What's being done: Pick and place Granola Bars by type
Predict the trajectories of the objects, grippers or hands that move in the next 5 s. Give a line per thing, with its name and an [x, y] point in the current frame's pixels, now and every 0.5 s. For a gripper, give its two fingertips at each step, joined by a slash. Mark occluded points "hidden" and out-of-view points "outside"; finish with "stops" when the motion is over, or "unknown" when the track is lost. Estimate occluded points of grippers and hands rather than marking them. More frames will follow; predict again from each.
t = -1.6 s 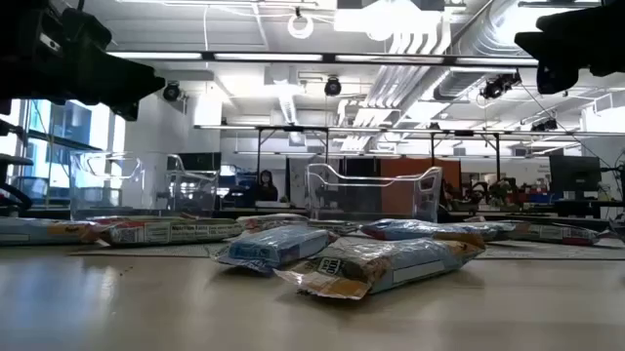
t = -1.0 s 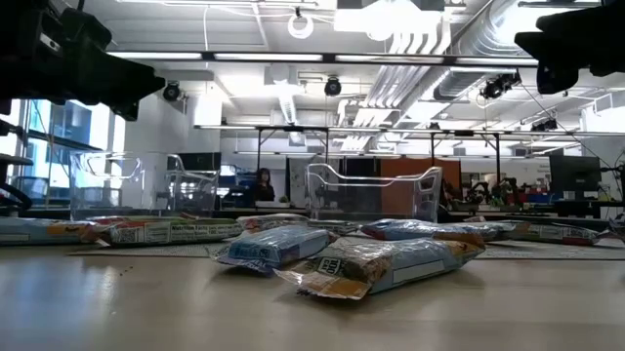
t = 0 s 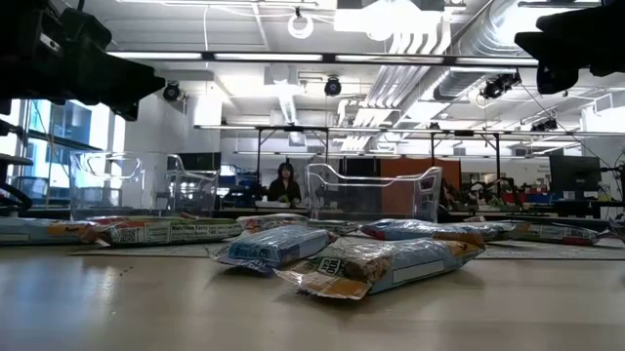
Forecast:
robot's left gripper: [164, 81]/[154, 72] [164, 81]/[154, 72] [164, 81]/[154, 72] [164, 82]/[154, 72] [164, 82]/[154, 72] [164, 82]/[154, 73] [164, 82]/[153, 73] [165, 76]/[156, 67] [165, 88]/[156, 74] [161, 26]/[150, 9] [163, 53]/[161, 43]
robot's right gripper: [536, 24]/[519, 37] [536, 24]/[519, 37] [536, 24]/[519, 37] [536, 24]/[519, 37] [536, 24]/[519, 37] [536, 24]/[519, 37] [533, 21]/[518, 34] outside/[522, 7] stops

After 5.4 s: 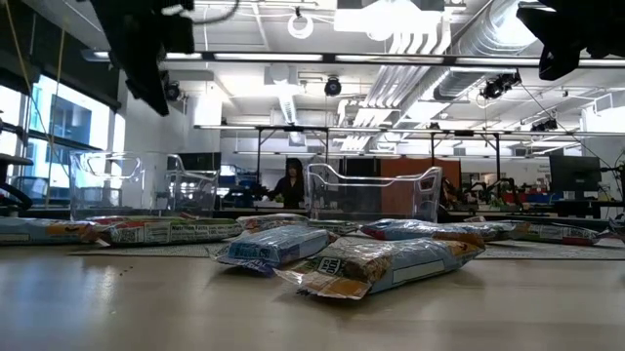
green granola bar: [139, 222] [139, 222] [139, 222] [139, 222] [139, 222] [139, 222] [142, 214] [146, 181] [156, 123] [156, 123] [161, 155]
robot's left gripper: [166, 115]/[163, 106] [136, 153]/[136, 143] [142, 156]/[144, 154] [132, 157]/[128, 156] [96, 194]/[98, 201] [108, 217]/[113, 226] [96, 236]/[107, 244] [103, 228]/[107, 230] [138, 112]/[140, 114] [138, 100]/[142, 104] [175, 170]/[180, 170]
robot's right gripper: outside/[521, 11] outside/[521, 11] outside/[521, 11] outside/[521, 12] outside/[520, 14] [535, 2]/[520, 17] [535, 3]/[520, 17] [535, 3]/[520, 17] [535, 5]/[520, 19] [534, 10]/[520, 21] [534, 11]/[520, 21]

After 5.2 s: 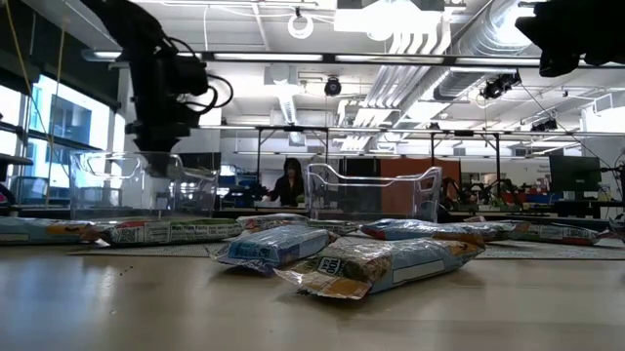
green granola bar: [164, 172] [155, 194] [160, 212] stops
robot's left gripper: [158, 173]/[162, 174] [146, 195]/[146, 197] [147, 202]/[146, 205] [183, 154]/[186, 155] [215, 52]/[217, 42] [217, 31]/[214, 15] [220, 27]/[216, 12] stops
robot's right gripper: [534, 11]/[520, 21] [534, 11]/[520, 21] [534, 11]/[520, 21] outside/[524, 9] outside/[518, 9] [512, 14]/[508, 23] [479, 29]/[477, 36] [455, 103]/[458, 107] [483, 184]/[488, 186] [520, 218]/[524, 215] [511, 232]/[516, 225]

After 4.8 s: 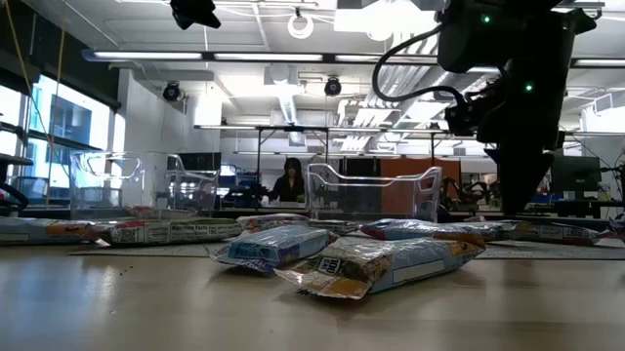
green and red granola bar: [553, 233] [553, 233] [487, 192] [422, 151] [298, 68] [248, 98] [176, 111] [170, 149] [172, 183] [159, 198] [148, 211]
robot's left gripper: [219, 25]/[214, 10] [219, 25]/[214, 10] [219, 25]/[214, 10] [220, 25]/[215, 10] [198, 52]/[195, 37] [191, 80]/[196, 74] [168, 30]/[180, 31] [161, 35]/[171, 36] [162, 36]/[172, 36] [155, 39]/[165, 41] [155, 42]/[164, 42]
robot's right gripper: [508, 219]/[513, 213] [516, 248]/[523, 240] [513, 243]/[515, 240] [394, 155]/[397, 156] [286, 67]/[289, 69] [237, 95]/[242, 95] [162, 93]/[166, 95] [165, 154]/[170, 154] [168, 157]/[181, 158] [158, 111]/[171, 113] [226, 50]/[228, 52]

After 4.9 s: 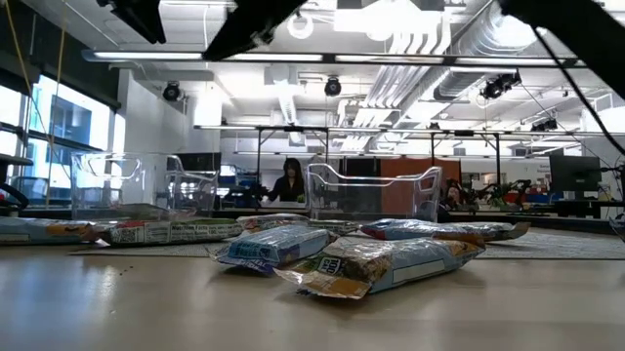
green and red granola bar: [166, 232] [166, 232] [166, 232] [166, 232] [164, 228] [163, 225] [144, 172] [162, 101] [185, 83] [152, 123] [156, 177]
robot's left gripper: [155, 42]/[164, 42] [155, 42]/[165, 42] [155, 42]/[165, 42] [157, 43]/[166, 42] [158, 42]/[167, 41] [158, 42]/[167, 41] [158, 42]/[167, 41] [158, 42]/[167, 41] [169, 36]/[178, 34] [175, 33]/[184, 30] [170, 41]/[179, 39]
robot's right gripper: [209, 56]/[214, 57] [259, 82]/[256, 89] [179, 139]/[173, 142] [197, 196]/[192, 194] [229, 239]/[224, 232] [219, 231]/[218, 228] [199, 203]/[200, 203] [195, 105]/[195, 105] [212, 87]/[212, 87] [174, 136]/[174, 136] [180, 158]/[183, 157]

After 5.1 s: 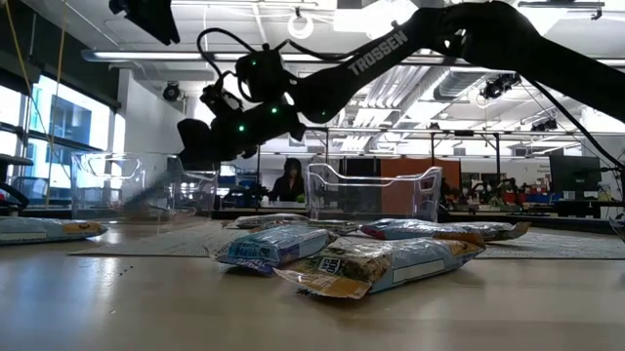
green and red granola bar: [156, 188] [142, 214] stops
blue and red granola bar: [414, 230] [414, 230] [414, 230] [414, 230] [414, 230] [414, 230] [413, 230] [401, 216] [312, 123] [227, 131] [146, 169]
robot's left gripper: [170, 44]/[178, 42] [166, 56]/[173, 54] [190, 70]/[184, 54] [294, 89]/[287, 80] [390, 171]/[376, 172] [406, 210]/[391, 218] [392, 232]/[381, 240] [378, 228]/[373, 230] [295, 122]/[292, 122] [185, 74]/[186, 75] [122, 153]/[121, 156]
robot's right gripper: [178, 157]/[184, 157] [183, 94]/[191, 95] [272, 25]/[277, 25] [361, 29]/[365, 31] [370, 28]/[373, 30] [370, 26]/[373, 30] [371, 26]/[373, 29] [371, 26]/[374, 30] [372, 26]/[374, 30] [372, 33]/[375, 36] [372, 73]/[373, 75]

